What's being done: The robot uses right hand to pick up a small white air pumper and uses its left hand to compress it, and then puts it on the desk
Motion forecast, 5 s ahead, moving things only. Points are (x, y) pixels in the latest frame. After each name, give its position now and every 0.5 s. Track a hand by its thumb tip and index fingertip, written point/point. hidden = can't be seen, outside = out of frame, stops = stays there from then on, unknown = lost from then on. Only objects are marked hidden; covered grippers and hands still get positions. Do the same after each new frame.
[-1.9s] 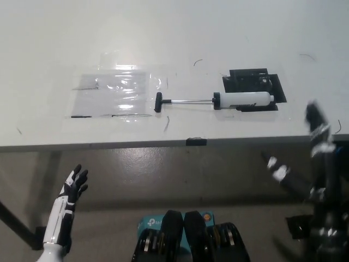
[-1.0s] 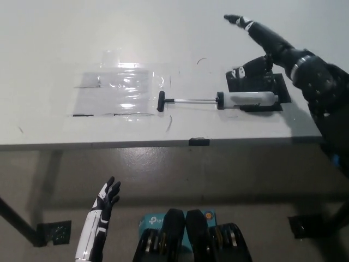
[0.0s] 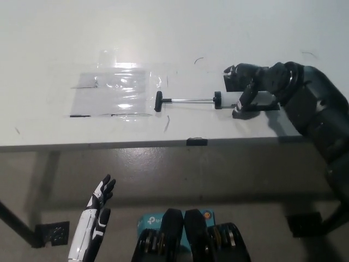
small white air pump with black handle: (221, 100) (221, 100) (224, 91) (224, 81) (213, 54) (200, 84) (183, 123) (181, 139) (184, 144) (183, 140) (173, 146)
left robot hand: (107, 209)/(109, 175) (105, 207)/(105, 173) (99, 205)/(100, 171) (90, 196)/(95, 161) (85, 191)/(91, 155) (75, 169)/(80, 133) (61, 145)/(67, 101) (58, 133)/(68, 78) (52, 133)/(68, 70) (45, 142)/(65, 78) (47, 140)/(68, 77)
right robot hand: (234, 116)/(225, 72) (229, 120)/(220, 79) (233, 102)/(227, 78) (237, 99)/(226, 71) (227, 73)/(217, 39) (214, 100)/(199, 73) (207, 135)/(179, 110) (209, 148)/(178, 126) (211, 151)/(180, 130) (209, 148)/(179, 126) (198, 154)/(172, 133)

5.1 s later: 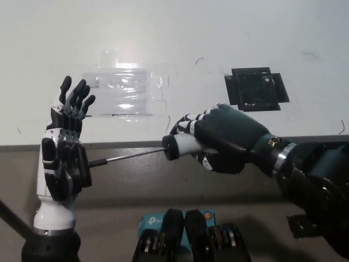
small white air pump with black handle: (171, 147) (151, 158) (154, 172) (203, 144) (254, 72) (262, 82) (258, 77) stops
left robot hand: (48, 140)/(68, 77) (64, 129)/(83, 69) (105, 112)/(118, 51) (44, 116)/(55, 58) (16, 162)/(27, 111) (48, 188)/(61, 147) (58, 193)/(72, 151) (63, 194)/(77, 151) (68, 189)/(82, 149) (75, 189)/(88, 151) (77, 199)/(89, 165)
right robot hand: (195, 156)/(170, 135) (164, 170)/(141, 145) (156, 185)/(131, 170) (207, 157)/(179, 135) (258, 85)/(232, 52) (264, 95)/(250, 66) (256, 90)/(244, 53) (242, 85)/(237, 23) (222, 156)/(234, 88) (215, 193)/(242, 128) (217, 201)/(249, 142)

